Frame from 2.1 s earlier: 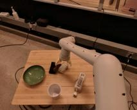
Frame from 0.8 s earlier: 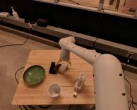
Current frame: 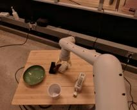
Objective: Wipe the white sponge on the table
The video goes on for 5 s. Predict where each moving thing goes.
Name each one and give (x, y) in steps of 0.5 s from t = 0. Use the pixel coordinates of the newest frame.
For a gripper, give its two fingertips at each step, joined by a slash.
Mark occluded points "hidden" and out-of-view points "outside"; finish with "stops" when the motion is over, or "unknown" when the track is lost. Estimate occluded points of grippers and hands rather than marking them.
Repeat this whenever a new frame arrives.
white sponge: (63, 67) (63, 68) (64, 67) (66, 66) (67, 65) (67, 66) (66, 66) (66, 65) (66, 65) (66, 65) (70, 67)
brown snack bar: (57, 67) (57, 67) (59, 68) (61, 69) stops
robot's right gripper: (70, 67)/(57, 66) (74, 68)/(61, 66) (76, 70)/(65, 65) (73, 69)/(62, 64) (73, 69)/(63, 64) (73, 69)/(62, 64) (74, 69)/(63, 64) (73, 67)/(63, 62) (71, 68)/(60, 63) (68, 67)/(62, 65) (73, 67)/(67, 64)

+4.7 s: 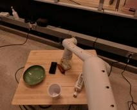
white sponge: (66, 65) (73, 69) (81, 72) (86, 71) (86, 66) (83, 63) (77, 62) (70, 63) (66, 67) (68, 71) (76, 75)
brown snack bar: (61, 69) (61, 69) (61, 69) (61, 69) (61, 69) (61, 69) (61, 69) (61, 69) (61, 69) (61, 71) (63, 72)
plastic bottle with white label: (79, 84) (80, 84) (81, 85) (82, 86) stops
robot's right gripper: (69, 67)/(64, 64) (76, 70)/(71, 66) (85, 74)/(80, 70) (89, 73)/(84, 68) (89, 67)/(84, 63) (86, 64)/(81, 60) (78, 63)/(73, 60) (68, 66)/(63, 64) (68, 66)/(62, 64) (70, 73)/(64, 72) (80, 76)/(73, 73)

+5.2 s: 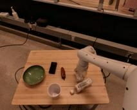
white sponge: (80, 77) (86, 74) (88, 69) (82, 64) (73, 63) (69, 67) (71, 72) (77, 76) (87, 78) (91, 74) (86, 64)
robot's right gripper: (84, 77)/(78, 74) (90, 76)/(84, 72) (92, 70)/(87, 66) (86, 65)/(80, 61) (74, 64)/(69, 62) (72, 67)/(66, 65) (74, 72)/(68, 70) (80, 77)/(74, 74) (90, 79)/(84, 75) (94, 74)/(88, 70) (89, 65)/(84, 62)

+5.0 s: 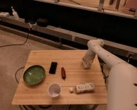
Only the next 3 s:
white sponge: (86, 64) (79, 62) (73, 62) (70, 66) (71, 69) (78, 73) (82, 75)
robot's right gripper: (89, 65)/(84, 62) (82, 63)/(77, 60) (75, 63)/(70, 60) (72, 67)/(66, 65) (71, 71)/(65, 70) (79, 75)/(73, 73) (88, 76)/(82, 72)

